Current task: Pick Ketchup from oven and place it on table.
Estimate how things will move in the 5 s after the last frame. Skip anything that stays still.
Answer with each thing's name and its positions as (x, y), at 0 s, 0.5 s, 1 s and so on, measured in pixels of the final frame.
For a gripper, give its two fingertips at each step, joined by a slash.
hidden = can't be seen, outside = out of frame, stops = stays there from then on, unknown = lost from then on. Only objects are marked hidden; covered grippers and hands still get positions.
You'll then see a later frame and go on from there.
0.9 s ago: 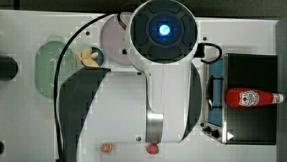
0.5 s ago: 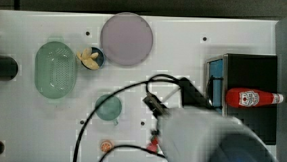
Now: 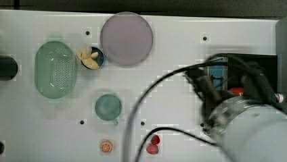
red ketchup bottle: (252, 98) (252, 98) (252, 98) (252, 98) (254, 98) (255, 97) (260, 93) (235, 54) hidden hidden hidden
gripper: (213, 108)/(195, 78) (245, 119)/(239, 92) (265, 111)/(263, 84) (253, 114)/(252, 92) (246, 113)/(247, 92) (246, 108)/(247, 91) (254, 105)/(251, 86) (230, 76)/(221, 54) (160, 69)/(147, 55) (148, 83)/(137, 71) (159, 98)/(151, 87)

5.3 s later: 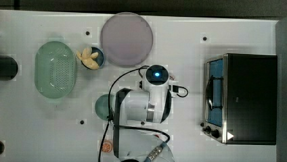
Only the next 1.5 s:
gripper: (157, 104)/(147, 91) (155, 95)/(143, 81) (158, 66)/(140, 46) (161, 72)/(138, 47)

